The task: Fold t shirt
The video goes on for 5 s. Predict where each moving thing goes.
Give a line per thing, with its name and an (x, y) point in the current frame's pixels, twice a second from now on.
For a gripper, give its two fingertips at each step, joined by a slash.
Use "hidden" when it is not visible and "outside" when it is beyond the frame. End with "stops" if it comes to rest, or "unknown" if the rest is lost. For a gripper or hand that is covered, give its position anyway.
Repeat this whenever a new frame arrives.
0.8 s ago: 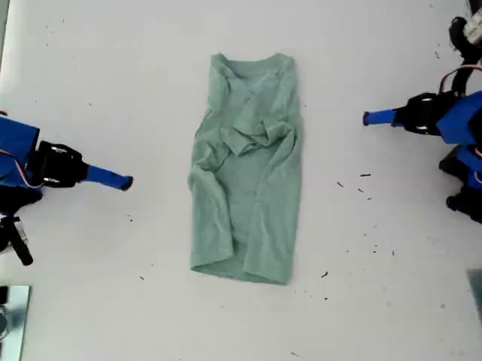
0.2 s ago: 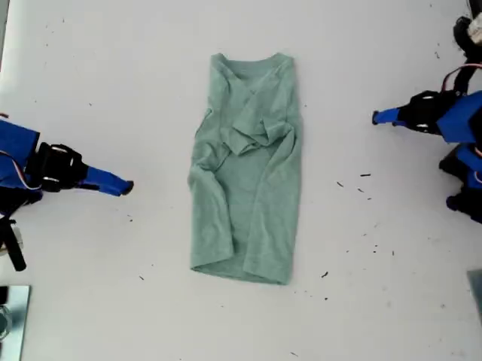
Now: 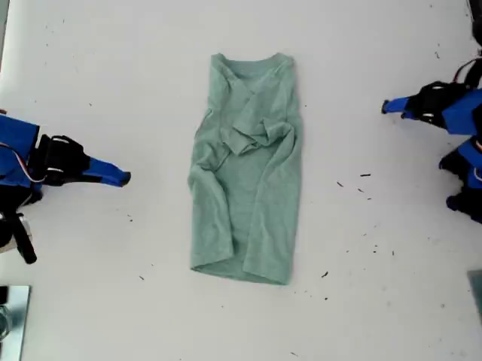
green t-shirt: (248, 173) (248, 173) (248, 173) (248, 173) (248, 173) (248, 173) (247, 174) (249, 177) (249, 195) (249, 167) (250, 131)
robot's left gripper: (129, 183)/(129, 183) (126, 192)/(126, 192) (124, 197)/(124, 197) (117, 197)/(117, 197) (130, 207)/(115, 205) (169, 225)/(143, 216) (194, 266)/(174, 255) (211, 252)/(210, 251) (207, 300)/(206, 300) (232, 192)/(231, 192) (220, 83)/(198, 80)
robot's right gripper: (394, 108)/(405, 112) (422, 91)/(428, 103) (364, 148)/(376, 157) (342, 173)/(344, 173) (309, 210)/(323, 205) (303, 221)/(336, 210) (288, 242)/(312, 232) (275, 251)/(278, 249) (277, 278)/(279, 276) (263, 177)/(265, 176) (288, 81)/(316, 75)

